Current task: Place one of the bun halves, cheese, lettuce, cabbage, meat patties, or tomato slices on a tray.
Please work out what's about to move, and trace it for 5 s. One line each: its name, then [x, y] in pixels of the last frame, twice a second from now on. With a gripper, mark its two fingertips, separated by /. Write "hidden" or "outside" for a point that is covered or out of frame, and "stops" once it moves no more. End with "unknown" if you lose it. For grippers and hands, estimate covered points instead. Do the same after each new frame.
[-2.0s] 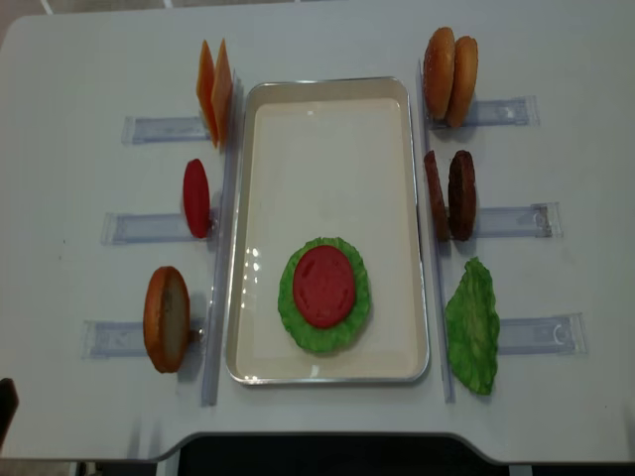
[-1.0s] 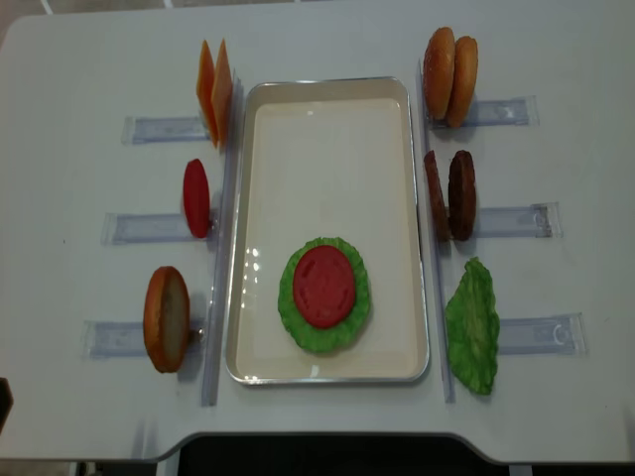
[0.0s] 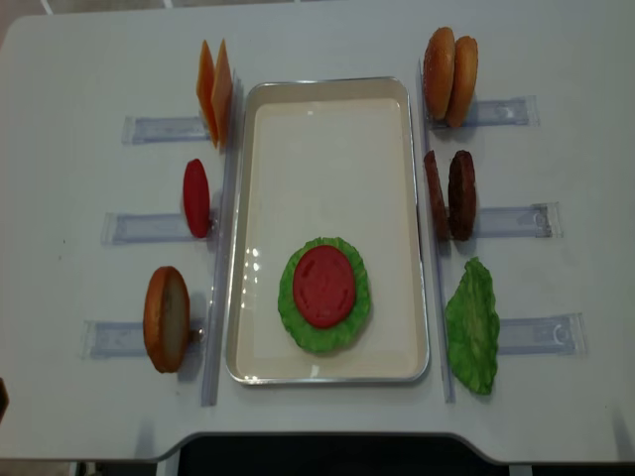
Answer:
right gripper: outside outside outside outside [585, 92]/[633, 93] [530, 111]/[584, 112] [463, 134]/[519, 134] [428, 147]/[481, 146] [402, 169]/[451, 164] [404, 180]/[451, 173] [406, 190]/[451, 181]

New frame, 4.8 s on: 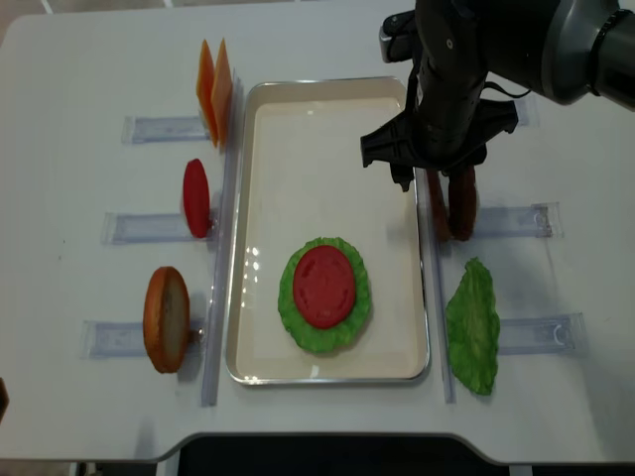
brown meat patty: [437, 196] [437, 196] [437, 196] [437, 196] [439, 196] [438, 186] [429, 163] [398, 171] [332, 224] [295, 246] [304, 268]
right gripper: [406, 188]/[451, 179] [407, 191]/[451, 182] [416, 190]/[447, 183] [422, 191]/[446, 186] [428, 194]/[445, 190] [430, 181]/[441, 179] [422, 152]/[436, 150] [395, 156]/[407, 159] [336, 207]/[345, 213] [303, 234]/[313, 241] [310, 255]/[320, 262]

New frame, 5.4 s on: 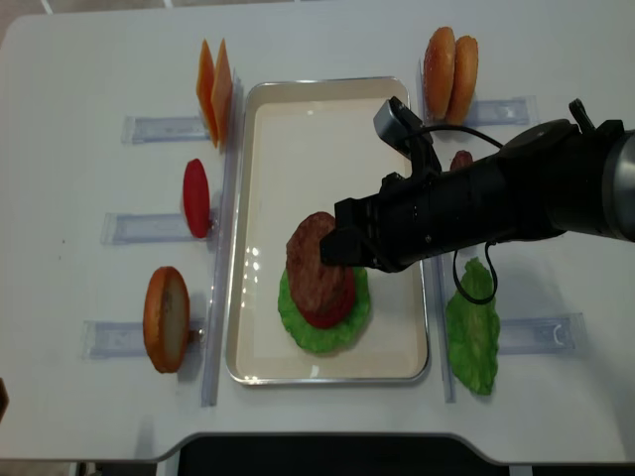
brown meat patty: [317, 264] [319, 270] [320, 279] [320, 279] [325, 282] stops
right gripper: [322, 249]/[331, 256] [322, 256]/[331, 263] [322, 265]/[331, 272] [322, 264]/[331, 272] [320, 257]/[343, 281] [326, 246]/[355, 272] [342, 214]/[375, 231] [387, 182]/[436, 177] [455, 131]/[512, 117] outside outside

